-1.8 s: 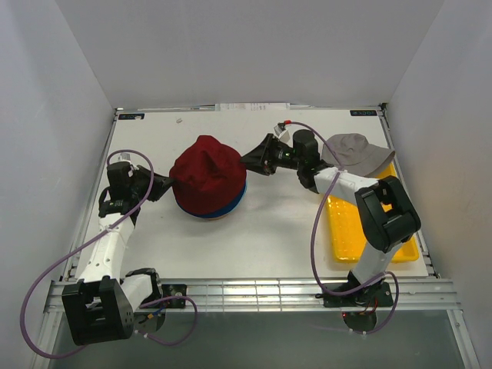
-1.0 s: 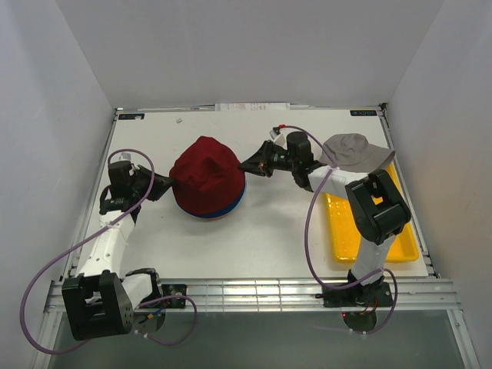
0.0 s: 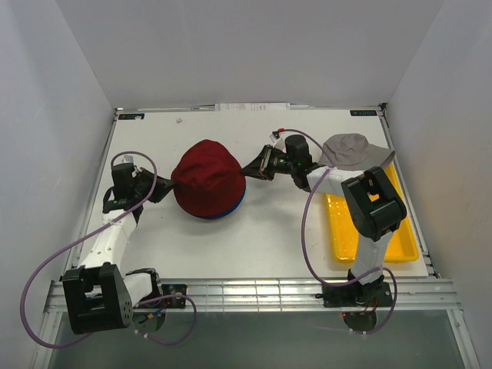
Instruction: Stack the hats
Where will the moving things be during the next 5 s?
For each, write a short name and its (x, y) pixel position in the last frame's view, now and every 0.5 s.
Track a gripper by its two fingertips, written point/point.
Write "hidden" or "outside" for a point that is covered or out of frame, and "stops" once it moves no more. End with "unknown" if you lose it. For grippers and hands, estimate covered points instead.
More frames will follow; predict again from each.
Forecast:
robot's left gripper: (173, 183)/(173, 183) (175, 186)/(175, 185) (176, 186)/(176, 186) (175, 187)/(175, 187) (167, 199)/(173, 190) (160, 185)/(168, 173) (163, 159)/(173, 145) (178, 156)/(188, 145) (181, 158)/(189, 149) (175, 161)/(187, 149) (173, 149)/(186, 138)
robot's right gripper: (242, 172)/(242, 172) (242, 173)/(242, 173) (241, 174)/(241, 174) (241, 170)/(241, 170) (246, 167)/(248, 168) (247, 161)/(251, 163) (237, 172)/(246, 175) (232, 179)/(242, 183) (234, 181)/(239, 183) (237, 178)/(242, 180) (242, 167)/(250, 170)

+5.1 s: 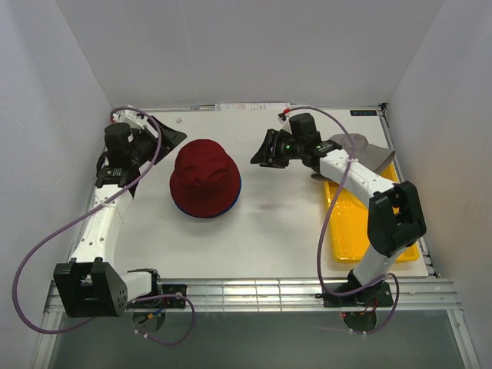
grey bucket hat: (351, 157) (351, 157) (351, 157) (350, 157) (348, 157) (348, 157) (349, 156) (336, 145) (283, 109) (222, 107) (195, 116)
robot's left gripper: (172, 146)/(185, 135) (171, 145)/(184, 135) (175, 149)/(187, 138) (175, 149)/(187, 139) (175, 149)/(187, 139) (175, 150)/(187, 139) (175, 150)/(187, 139) (175, 148)/(187, 137) (171, 126)/(181, 114) (167, 118)/(176, 104) (163, 119)/(173, 104)
robot's right gripper: (252, 161)/(260, 163) (330, 154)/(343, 164) (339, 172)/(349, 186) (339, 167)/(346, 179) (342, 170)/(345, 175) (342, 167)/(345, 174) (345, 168)/(345, 168) (348, 119)/(348, 119) (286, 78)/(286, 78) (209, 79)/(209, 79) (189, 106)/(189, 106)

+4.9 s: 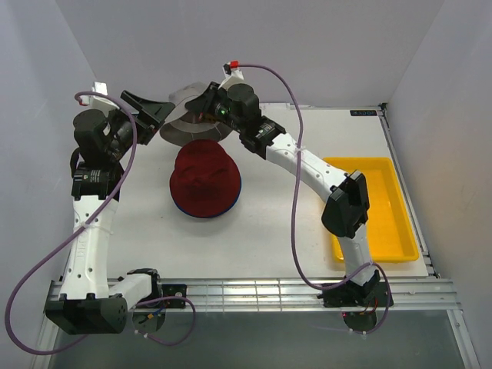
grey bucket hat: (195, 115) (195, 121) (191, 143) (192, 151) (196, 161) (203, 168) (205, 171) stops
robot's left gripper: (163, 118)/(173, 104) (161, 119)/(171, 105) (162, 135)/(172, 120) (161, 137)/(172, 123) (161, 139)/(172, 124) (161, 141)/(173, 126) (162, 144)/(173, 130) (163, 152)/(175, 137) (163, 157)/(175, 142) (164, 161)/(175, 146) (166, 168)/(176, 153)
robot's right gripper: (188, 104)/(188, 104) (192, 125)/(192, 125) (201, 152)/(201, 152) (204, 166)/(204, 166) (213, 177)/(213, 177) (228, 182)/(228, 182) (229, 187)/(229, 187) (229, 191)/(233, 192) (235, 178)/(243, 180) (238, 146)/(246, 151) (233, 148)/(237, 151)

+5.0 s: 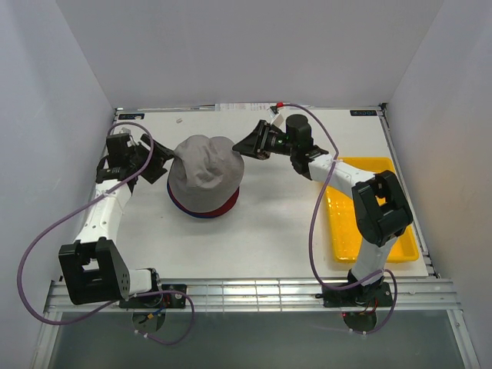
robot's left gripper: (166, 169)/(176, 153) (170, 172)/(179, 157) (170, 172)/(179, 157) (172, 168)/(181, 154) (173, 168)/(182, 155) (178, 164)/(178, 163) (169, 171)/(178, 159) (153, 177)/(161, 161) (170, 193)/(174, 177) (174, 190)/(174, 186) (175, 188)/(175, 188)
robot's right gripper: (233, 148)/(236, 151) (239, 162)/(239, 162) (244, 159)/(247, 162) (239, 151)/(244, 155) (233, 151)/(235, 153) (237, 159)/(237, 159) stops

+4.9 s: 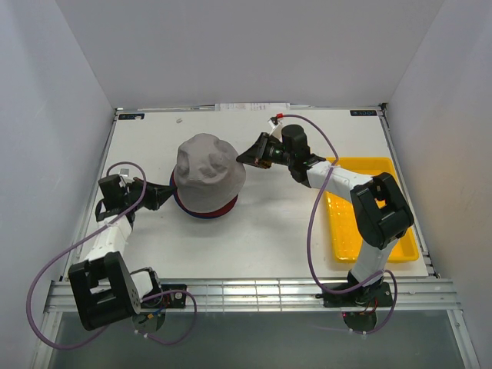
robot's left gripper: (175, 188)/(175, 188) (176, 187)/(176, 187) (176, 186)/(176, 186) (176, 186)/(176, 186) (168, 190)/(172, 181) (161, 187)/(167, 175) (171, 198)/(175, 185) (176, 200)/(177, 193) (176, 196)/(176, 196) (173, 188)/(173, 188) (170, 179)/(170, 179)
robot's right gripper: (238, 158)/(238, 158) (241, 165)/(241, 165) (242, 169)/(242, 169) (241, 171)/(241, 171) (244, 172)/(245, 172) (245, 177)/(247, 178) (238, 170)/(247, 173) (236, 171)/(242, 174) (239, 172)/(239, 172) (240, 172)/(242, 173) (242, 162)/(248, 165)

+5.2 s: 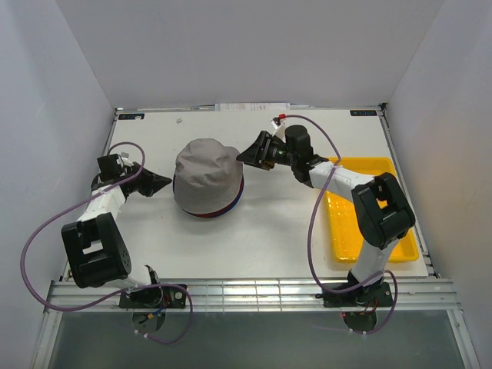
robot's left gripper: (170, 180)/(170, 180) (169, 187)/(173, 177) (176, 200)/(179, 189) (178, 198)/(179, 191) (178, 195)/(178, 195) (176, 191)/(176, 191) (173, 185)/(173, 185) stops
robot's right gripper: (237, 158)/(244, 161) (236, 158)/(242, 162) (235, 156)/(241, 160) (236, 159)/(240, 161) (238, 163)/(241, 165) (239, 160)/(244, 164) (238, 154)/(242, 158) (242, 164)/(242, 164) (242, 166)/(242, 166) (241, 167)/(241, 167) (245, 167)/(250, 171)

